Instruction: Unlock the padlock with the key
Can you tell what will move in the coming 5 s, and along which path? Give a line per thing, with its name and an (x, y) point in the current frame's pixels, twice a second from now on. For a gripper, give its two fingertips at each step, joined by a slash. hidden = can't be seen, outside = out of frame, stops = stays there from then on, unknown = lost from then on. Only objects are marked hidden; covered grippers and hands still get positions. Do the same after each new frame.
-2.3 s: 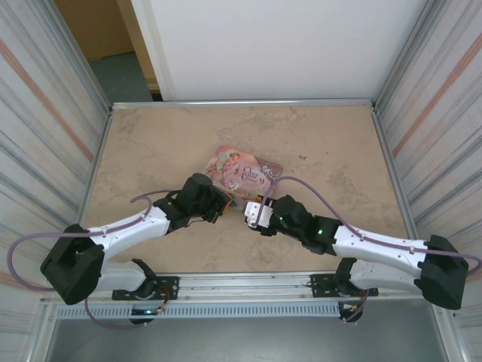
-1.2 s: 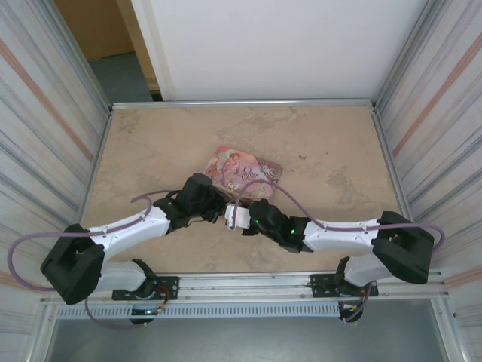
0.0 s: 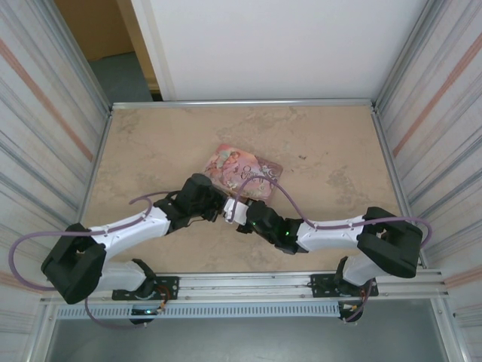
pink tin box: (242, 177) (241, 175) (244, 176) (248, 178) (252, 179) (251, 179) (253, 175) (254, 171) (255, 169) stops
small blue padlock: hidden (233, 201) (237, 204) (244, 208) (249, 210) (249, 209) (252, 204) (255, 199) (258, 196) (261, 195) (263, 194)
small silver key: hidden hidden hidden hidden (253, 216) (252, 216) (252, 211) (255, 207) (257, 204) (259, 202) (260, 201)
robot's left gripper: (229, 201)/(230, 200) (230, 200)/(231, 199) (241, 208)/(241, 207) (252, 211)/(253, 210) (238, 214)/(247, 204) (199, 190)/(214, 180) (206, 187)/(221, 180) (211, 183)/(226, 177) (221, 183)/(232, 178) stops
robot's right gripper: (234, 204)/(234, 204) (236, 202)/(236, 202) (250, 209)/(250, 209) (262, 211)/(262, 211) (263, 214)/(263, 214) (265, 209)/(268, 208) (271, 198)/(275, 197) (272, 191)/(278, 190) (264, 201)/(272, 200) (263, 199)/(269, 199) (262, 197)/(266, 197)

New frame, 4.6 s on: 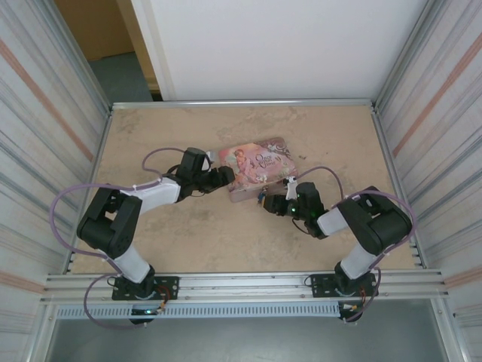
small blue padlock: (261, 195) (263, 193) (264, 192) (266, 191) (269, 188) (272, 186) (275, 185) stops
small silver key: (259, 202) (260, 201) (261, 200) (263, 199) (266, 195) (268, 194) (271, 192) (274, 192) (280, 191) stops
robot's right gripper: (263, 199)/(269, 199) (262, 197)/(266, 197) (263, 196)/(264, 196) (265, 195)/(266, 195) (269, 191)/(269, 192) (271, 190)/(272, 190) (275, 187)/(275, 188) (278, 186)/(278, 186) (278, 186)/(281, 187) (288, 181)/(298, 184) (284, 187)/(291, 189)

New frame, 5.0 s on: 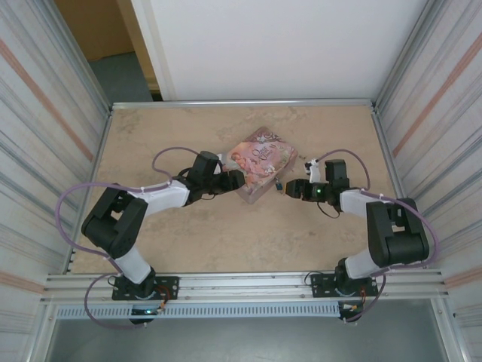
small silver key: (282, 192) (281, 193) (279, 194) (270, 192) (267, 192) (267, 192) (267, 192) (268, 193) stops
robot's right gripper: (284, 188)/(291, 189) (282, 186)/(288, 188) (278, 187)/(281, 187) (275, 186)/(277, 187) (280, 185)/(284, 186) (278, 181)/(283, 182) (272, 182)/(276, 183) stops

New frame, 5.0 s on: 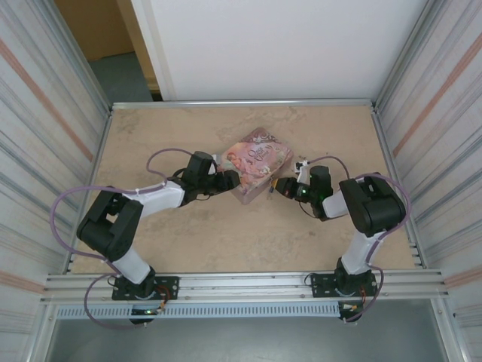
pink tin box: (255, 164) (252, 164) (250, 167) (247, 172) stops
small blue padlock: (272, 187) (270, 184) (280, 173) (291, 174) (291, 202) (290, 227) (289, 239) (287, 240) stops
small silver key: (270, 195) (267, 191) (276, 179) (288, 182) (291, 211) (291, 235) (290, 247) stops
robot's left gripper: (226, 186)/(238, 182) (225, 187)/(238, 182) (222, 188)/(235, 183) (205, 192)/(220, 186) (180, 193)/(196, 188) (164, 208)/(181, 200) (163, 211)/(181, 203) (163, 212)/(181, 204) (162, 211)/(180, 203) (160, 209)/(178, 201) (158, 211)/(176, 202)
robot's right gripper: (273, 183)/(273, 183) (273, 178)/(273, 178) (281, 168)/(281, 168) (293, 169)/(293, 169) (290, 195)/(290, 195) (289, 229)/(289, 229) (284, 236)/(284, 236) (280, 237)/(283, 236) (277, 231)/(286, 229) (284, 216)/(300, 214) (301, 201)/(325, 202)

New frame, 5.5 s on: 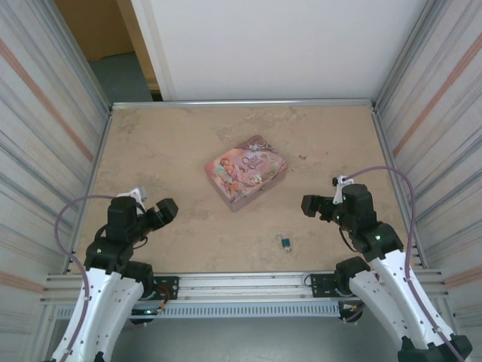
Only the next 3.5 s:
robot's left gripper: (156, 213)/(175, 204) (147, 210)/(170, 199) (132, 190)/(159, 182) (125, 189)/(154, 182) (128, 188)/(156, 182) (132, 186)/(159, 181) (140, 179)/(167, 179) (146, 174)/(172, 176)
robot's right gripper: (306, 198)/(332, 199) (316, 185)/(344, 187) (325, 172)/(353, 176) (324, 174)/(350, 177) (324, 171)/(349, 173) (323, 163)/(348, 166) stops

